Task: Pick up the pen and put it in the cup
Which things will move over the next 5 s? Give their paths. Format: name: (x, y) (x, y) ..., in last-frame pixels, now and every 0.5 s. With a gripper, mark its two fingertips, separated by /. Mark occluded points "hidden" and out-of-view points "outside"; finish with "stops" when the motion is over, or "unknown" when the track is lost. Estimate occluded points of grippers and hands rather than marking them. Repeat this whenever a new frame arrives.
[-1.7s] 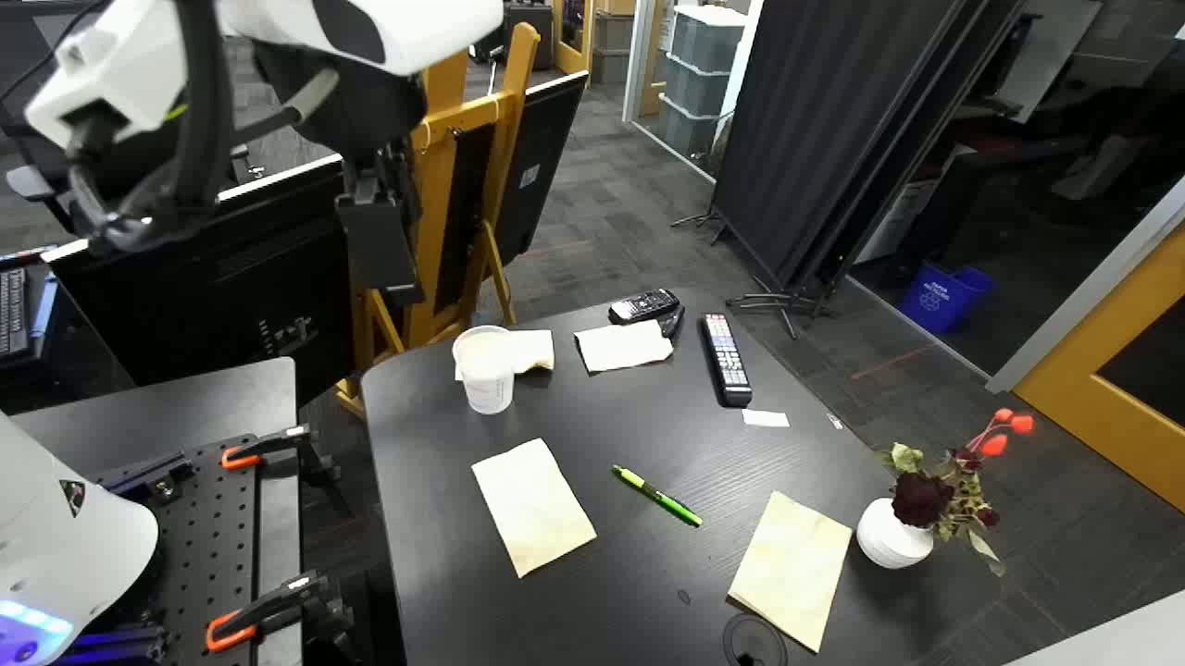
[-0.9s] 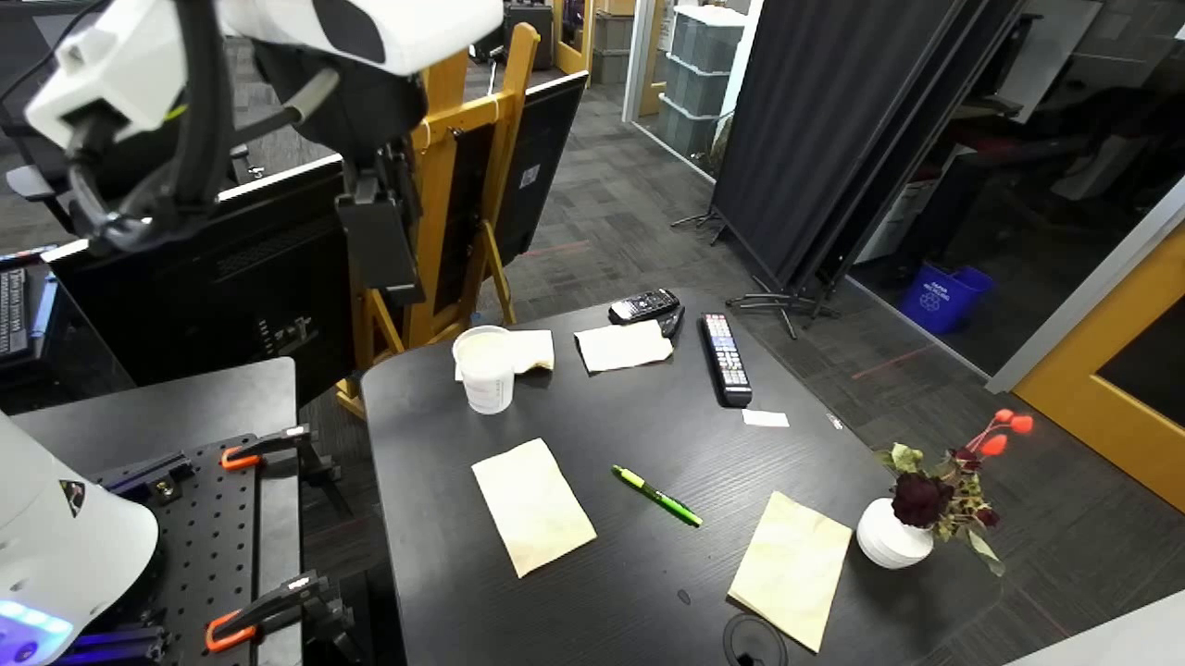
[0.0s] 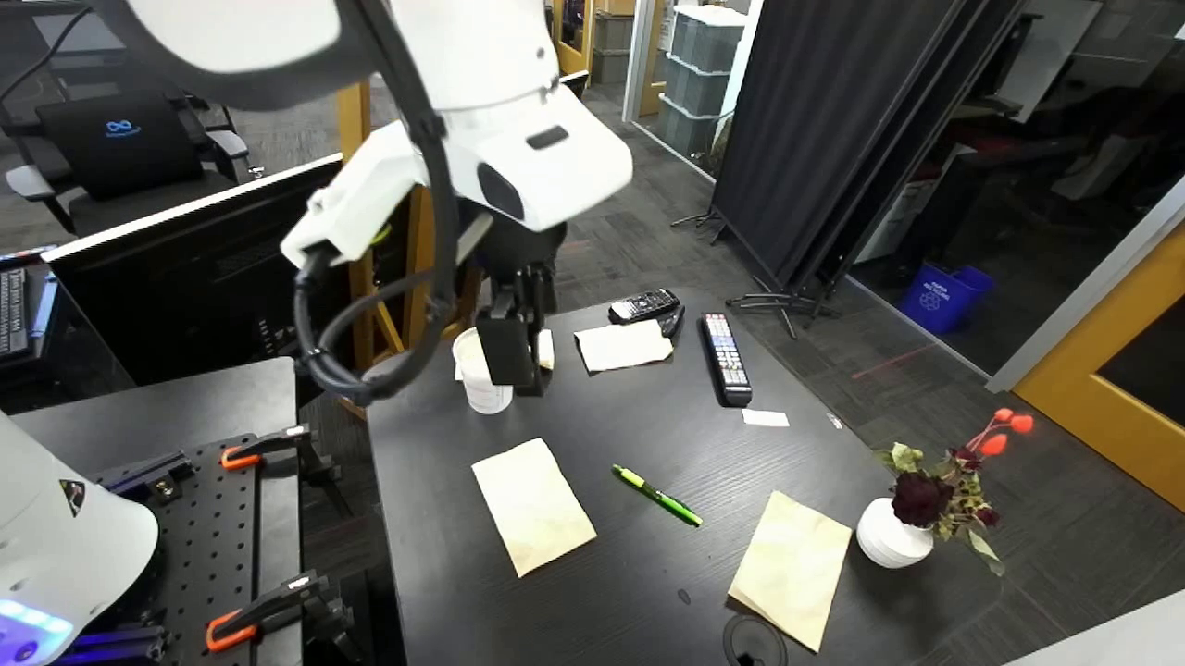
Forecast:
gripper: (536, 389)/(547, 313) (621, 448)/(643, 384) (673, 459)/(696, 409) (680, 488)/(705, 438) (669, 499)/(695, 451) (661, 502)/(687, 455) (649, 507)/(675, 461) (639, 517)/(666, 471) (641, 532)/(669, 484) stops

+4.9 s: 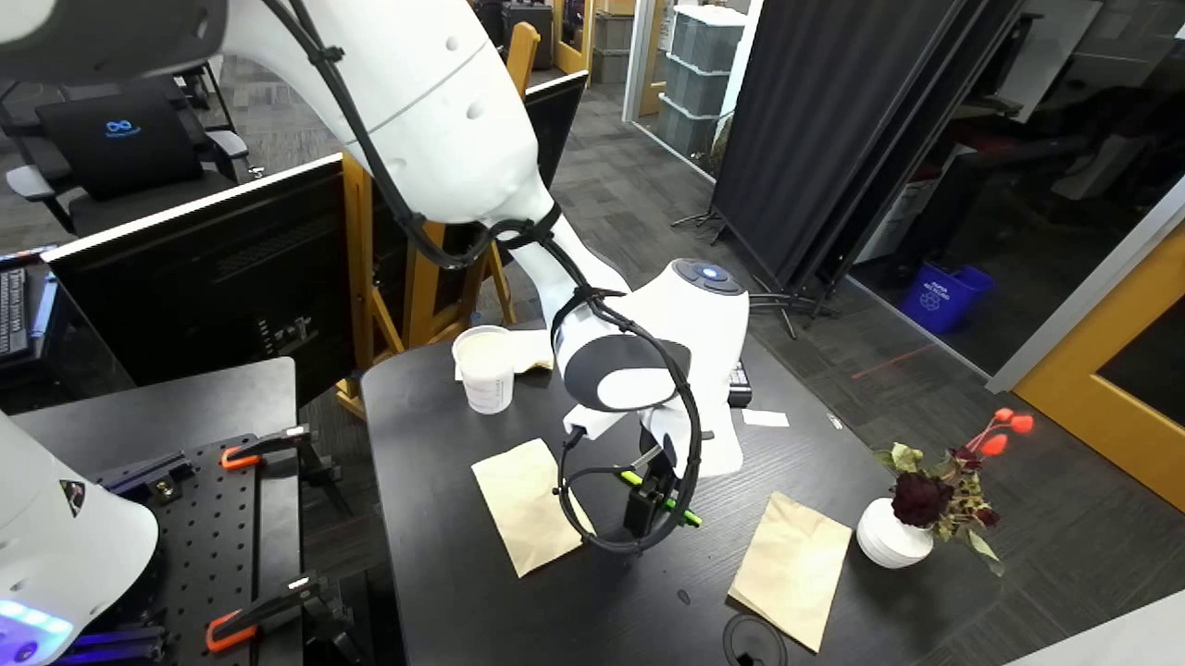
green pen: (657, 496) (656, 503) (657, 504) (666, 484) (691, 417) (699, 346) (633, 273) (571, 236) (572, 232) (574, 228) (576, 220)
gripper: (644, 536)/(673, 489) (651, 532)/(671, 500) (665, 518)/(669, 512) (682, 499)/(685, 494) (732, 430)/(734, 424) (719, 349)/(720, 343) (656, 268)/(655, 262) (598, 235)/(595, 230) (599, 241)/(595, 236) (598, 228)/(594, 223) (602, 202)/(597, 197)

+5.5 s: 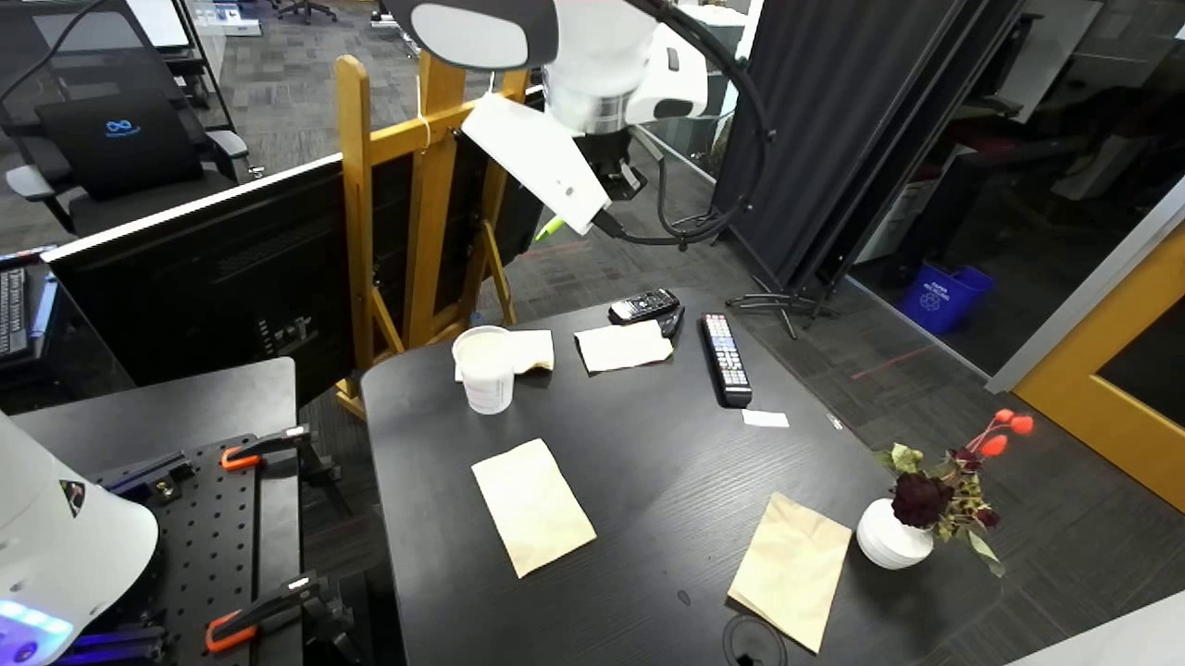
gripper: (595, 196)/(589, 191) (612, 181)/(606, 177) (606, 153)/(598, 151) (550, 154)/(543, 152) (547, 160)/(539, 158) (517, 176)/(509, 175) (483, 218)/(476, 217) (479, 245)/(472, 244) (477, 255)/(470, 254) (473, 278)/(466, 278) (484, 275)/(477, 275)

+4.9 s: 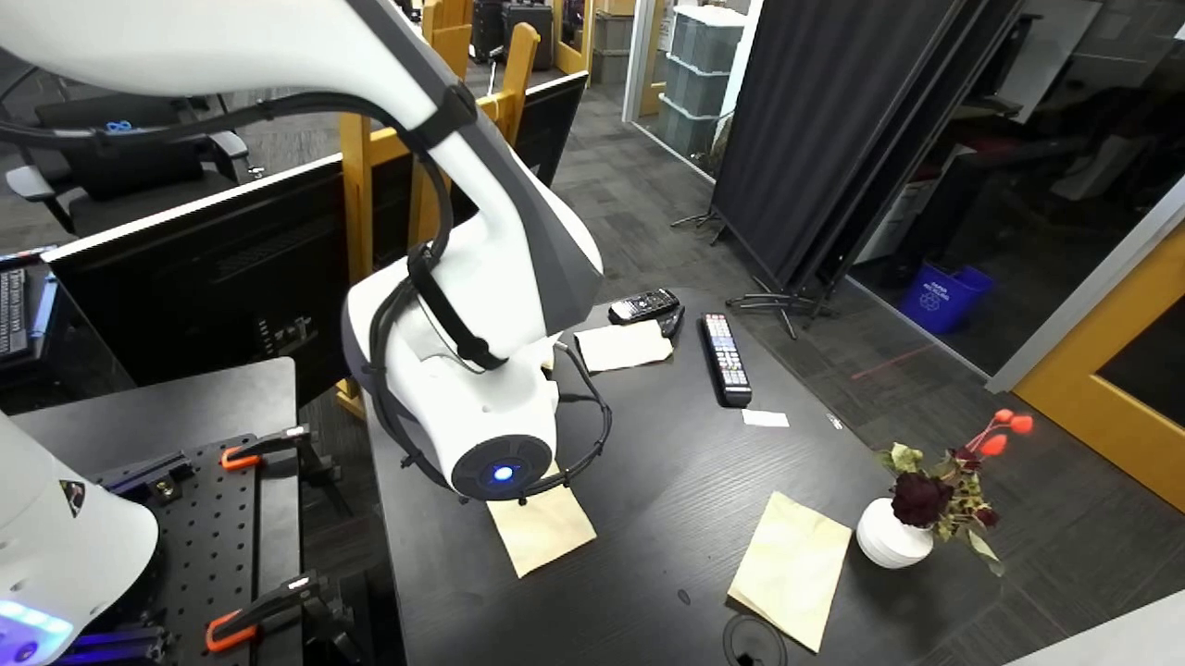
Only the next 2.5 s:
gripper: (483, 276)/(475, 276) (485, 276)/(478, 276) (482, 287)/(475, 286) (482, 301)/(475, 301) (484, 319)/(477, 318) (491, 330)/(473, 329)

